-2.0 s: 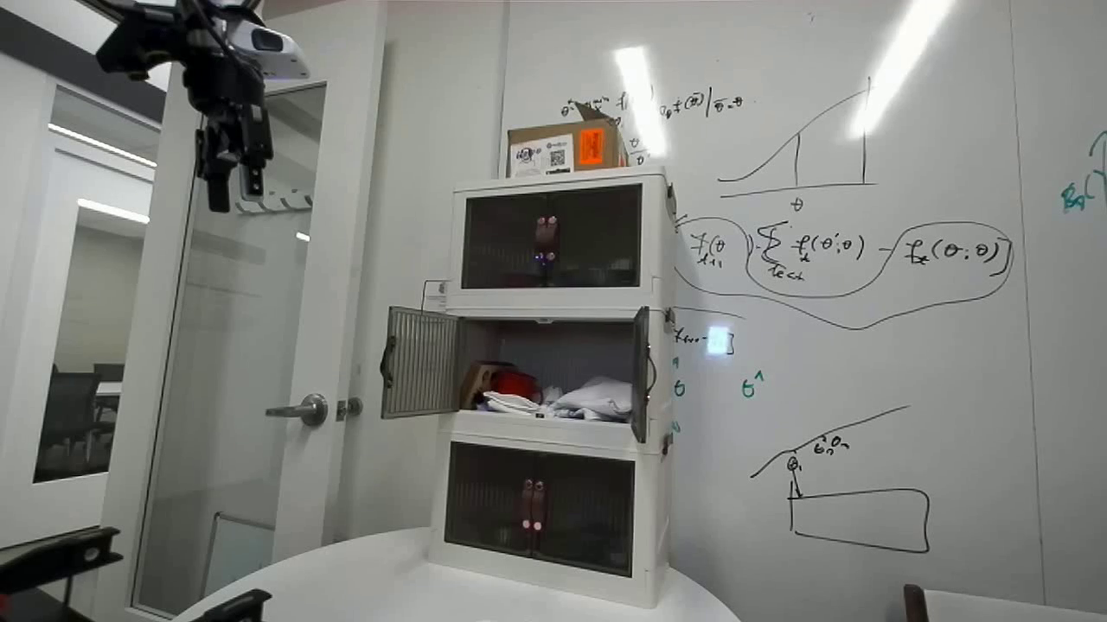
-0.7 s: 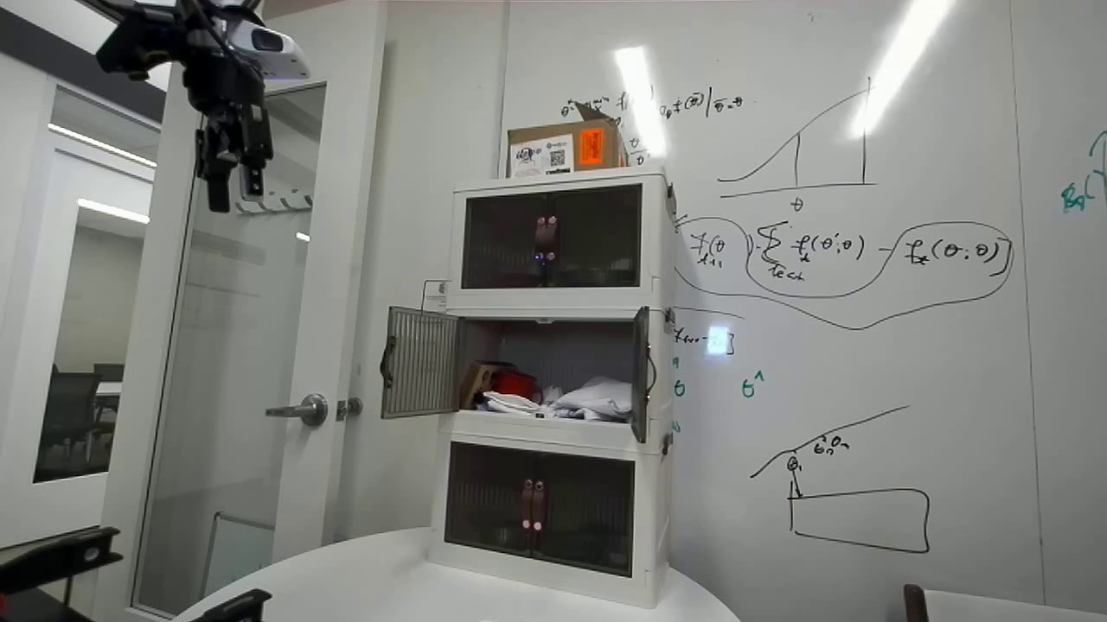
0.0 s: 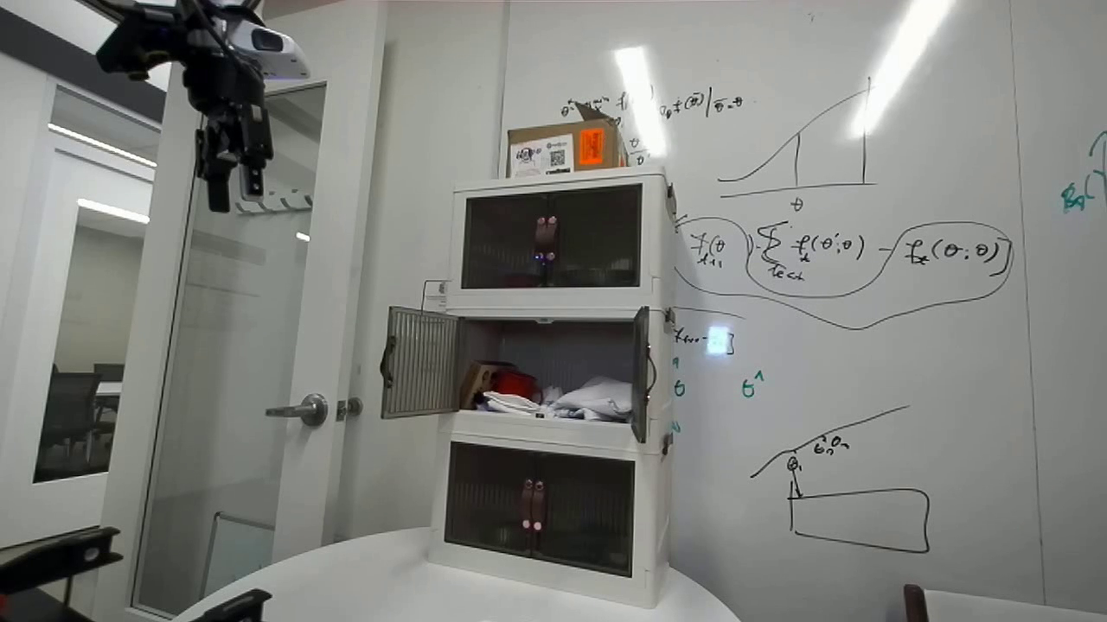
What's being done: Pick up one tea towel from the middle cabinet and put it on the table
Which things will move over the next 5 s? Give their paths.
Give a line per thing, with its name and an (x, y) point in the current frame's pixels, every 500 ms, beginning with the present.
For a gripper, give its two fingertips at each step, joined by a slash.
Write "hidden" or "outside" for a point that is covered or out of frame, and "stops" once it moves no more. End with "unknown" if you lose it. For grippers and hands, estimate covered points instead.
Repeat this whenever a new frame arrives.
gripper: (257, 207)/(225, 217) (257, 207)/(225, 217) (257, 207)/(225, 217) (257, 207)/(225, 217) (348, 178)/(311, 191) (375, 180)/(339, 192) (374, 180)/(339, 193) (410, 184)/(371, 206) (435, 245)/(394, 269) (446, 281)/(405, 304) (445, 280)/(405, 304)

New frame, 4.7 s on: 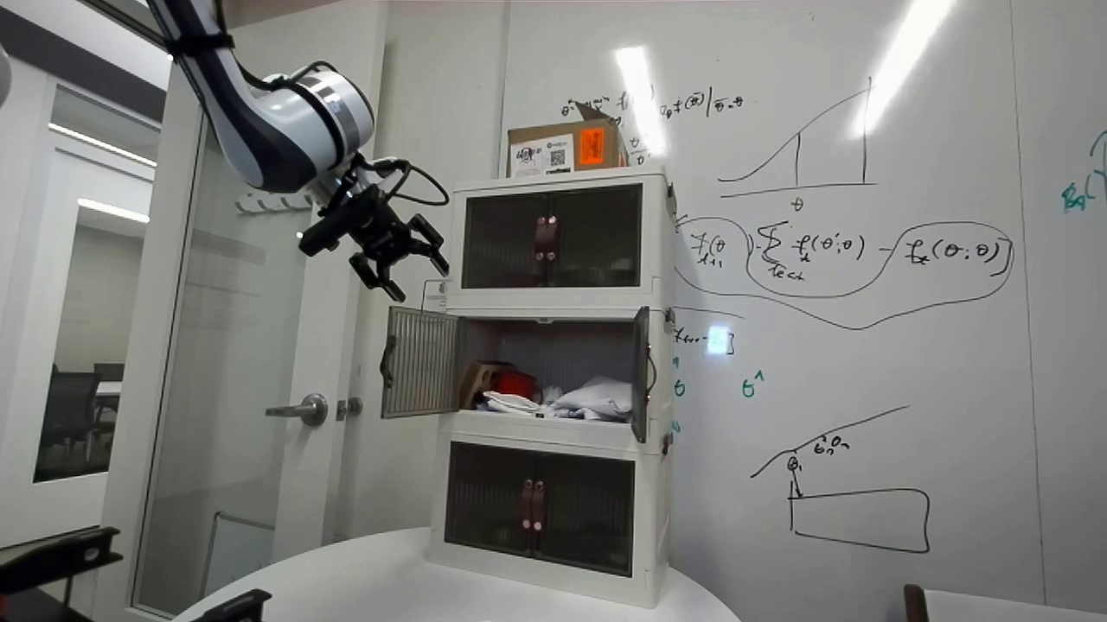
gripper: (445, 280)/(405, 303) (449, 281)/(409, 306) (489, 296)/(454, 327) (514, 366)/(477, 388) (536, 380)/(503, 401) (567, 392)/(537, 411) (578, 393)/(549, 412) (586, 385)/(559, 414) (594, 373)/(572, 407) (598, 369)/(579, 404) (594, 381)/(586, 397)

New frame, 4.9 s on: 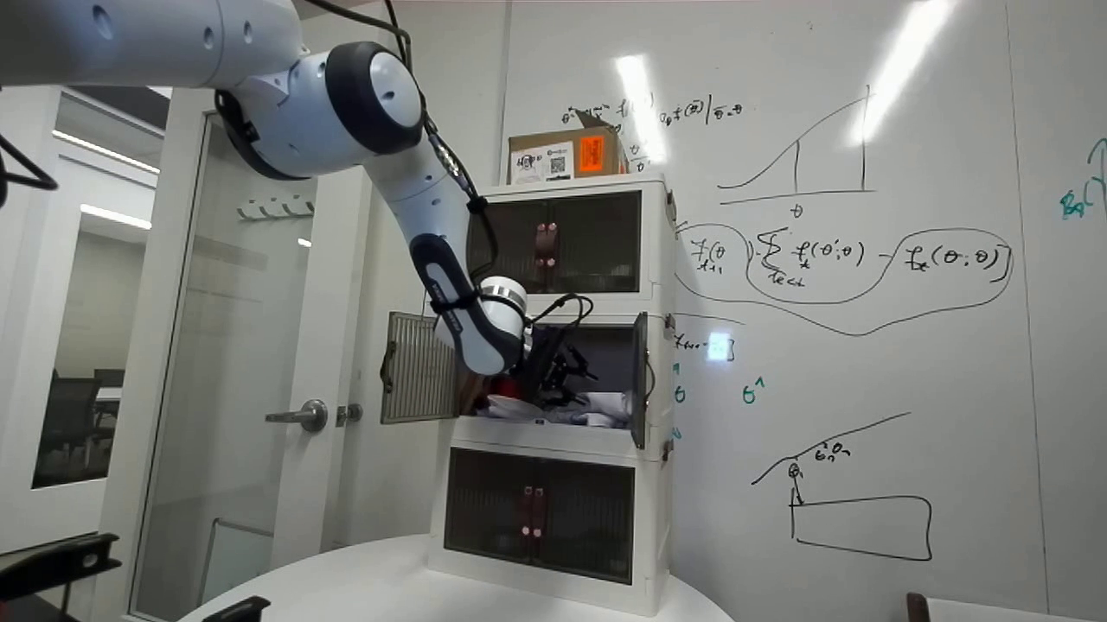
white tea towel with blue stripes: (595, 408) (588, 406) (580, 391) (571, 374) (566, 352) (574, 348) (587, 405) (570, 487) (557, 548) (566, 551) (568, 558)
gripper: (596, 379)/(586, 398) (577, 392)/(576, 393) (573, 356)/(572, 357) (565, 325)/(564, 326) (561, 286)/(560, 287) (572, 274)/(571, 275) (592, 318)/(591, 319) (570, 404)/(569, 405) (546, 463)/(545, 464) (529, 465)/(528, 466) (560, 484)/(559, 485)

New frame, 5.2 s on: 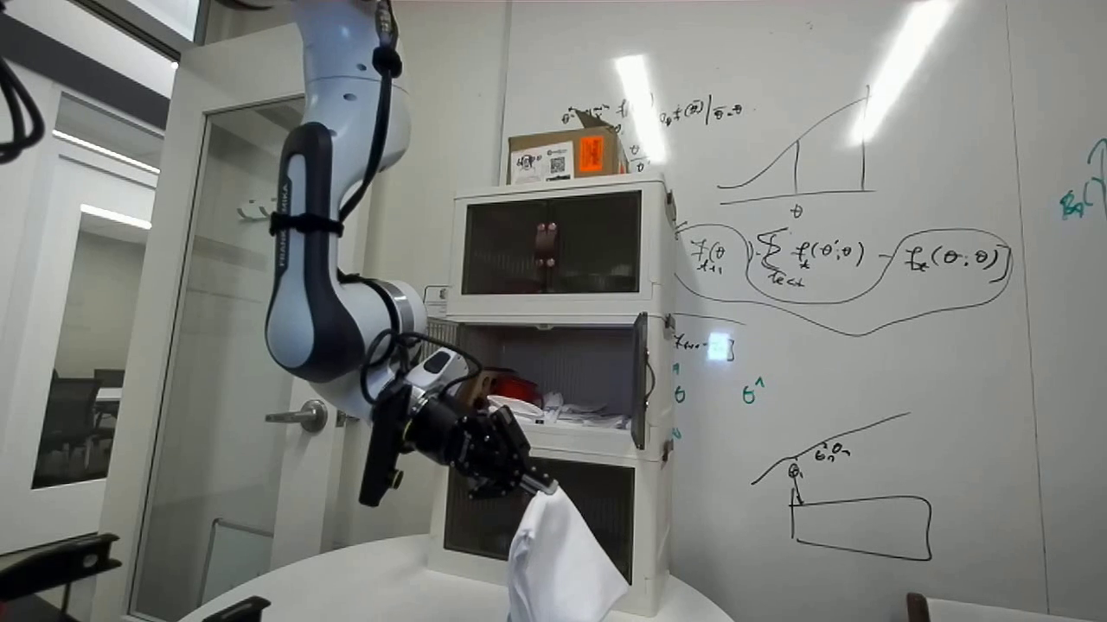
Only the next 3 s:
white tea towel with blue stripes: (560, 567) (512, 582) (488, 596) (474, 612) (490, 615) stops
gripper: (555, 494)/(554, 496) (505, 518)/(504, 519) (491, 536)/(482, 547) (495, 493)/(465, 509) (483, 451)/(442, 457) (444, 429)/(394, 429) (435, 373)/(395, 374)

